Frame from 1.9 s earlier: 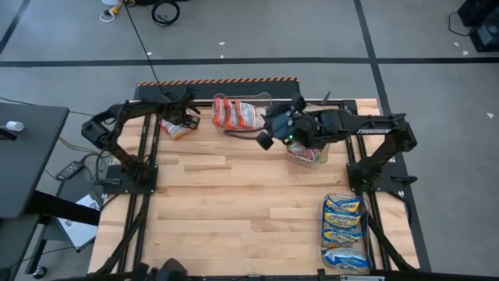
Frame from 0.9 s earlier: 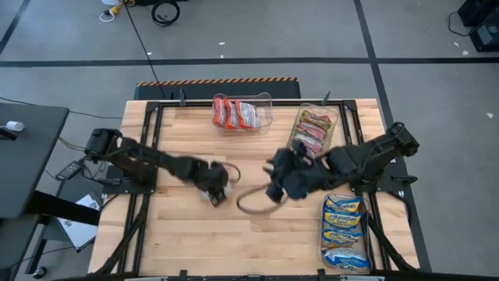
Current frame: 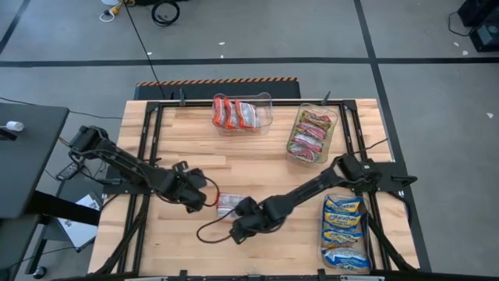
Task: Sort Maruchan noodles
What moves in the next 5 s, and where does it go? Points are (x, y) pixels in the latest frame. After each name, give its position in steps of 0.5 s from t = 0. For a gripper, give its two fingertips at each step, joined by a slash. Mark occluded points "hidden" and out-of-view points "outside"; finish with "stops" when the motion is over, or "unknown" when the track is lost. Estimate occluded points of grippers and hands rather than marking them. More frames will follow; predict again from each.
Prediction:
orange noodle packet: (233, 207) (233, 207) (233, 207) (246, 201) (265, 192) hidden hidden (267, 194) (267, 194) (262, 195) (244, 163)
robot's left gripper: (194, 181)/(197, 189) (180, 179)/(183, 187) (174, 168)/(177, 176) (171, 160)/(175, 167) (172, 152)/(177, 160) (170, 151)/(175, 157) (175, 151)/(180, 158) (170, 151)/(176, 157) (170, 153)/(175, 159) (172, 148)/(178, 154) (172, 141)/(178, 147)
robot's right gripper: (243, 228)/(247, 224) (270, 190)/(275, 187) (244, 196)/(249, 192) (245, 208)/(250, 204) (260, 194)/(263, 188) (252, 188)/(261, 181) (255, 185)/(264, 179) (246, 206)/(251, 195) (260, 216)/(262, 204) (260, 210)/(261, 204) (242, 175)/(242, 175)

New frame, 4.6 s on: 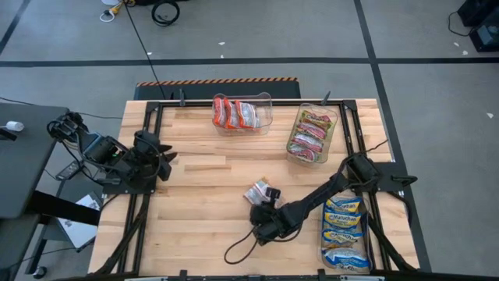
orange noodle packet: (261, 195) (240, 155) (247, 101) (256, 107) (255, 110) (255, 114) (256, 114) (257, 113) (258, 113) stops
robot's left gripper: (172, 148)/(178, 154) (172, 139)/(178, 145) (194, 140)/(200, 145) (210, 118)/(213, 123) (215, 105)/(217, 109) (214, 105)/(215, 109) (211, 114)/(207, 119) (193, 125)/(188, 131) (188, 137)/(186, 144) (199, 125)/(198, 132) (202, 119)/(200, 125)
robot's right gripper: (257, 208)/(258, 205) (241, 158)/(241, 158) (249, 99)/(249, 99) (254, 102)/(254, 102) (264, 108)/(265, 108) (242, 104)/(248, 102) (239, 112)/(244, 110) (243, 117)/(247, 116) (244, 114)/(244, 114) (238, 117)/(243, 114) (242, 119)/(246, 117)

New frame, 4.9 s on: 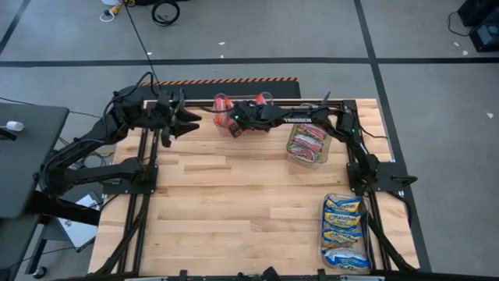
clear bin of pink and green noodle packets: (311, 135) (311, 135) (311, 135) (311, 135) (311, 135) (326, 126) stops
robot's left gripper: (202, 119)/(200, 126) (201, 117)/(200, 123) (200, 117)/(200, 124) (192, 120)/(193, 125) (197, 113)/(198, 117) (200, 122)/(201, 126) (198, 122)/(199, 127) (201, 116)/(203, 122) (206, 114)/(207, 121) (207, 134)/(208, 140) (208, 143)/(208, 149)
robot's right gripper: (240, 121)/(245, 118) (243, 109)/(243, 109) (252, 114)/(255, 112) (273, 119)/(279, 114) (271, 163)/(278, 162) (305, 151)/(313, 149) (284, 146)/(292, 145) (306, 150)/(315, 149) (307, 189)/(314, 185) (318, 202)/(326, 198) (309, 205)/(317, 200)

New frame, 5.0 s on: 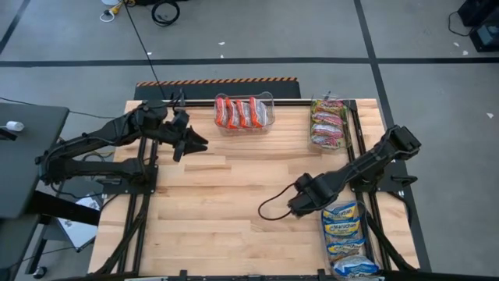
robot's left gripper: (208, 143)/(208, 149) (200, 144)/(201, 149) (191, 140)/(190, 146) (192, 143)/(191, 150) (198, 156)/(197, 157) (205, 150)/(205, 152) (207, 150)/(207, 152) (199, 152)/(199, 155) (195, 154)/(195, 157) stops
robot's right gripper: (309, 205)/(317, 200) (317, 215)/(323, 209) (278, 215)/(281, 208) (245, 184)/(245, 180) (244, 159)/(244, 159) (264, 163)/(263, 160) (299, 156)/(299, 153) (311, 156)/(311, 153) stops

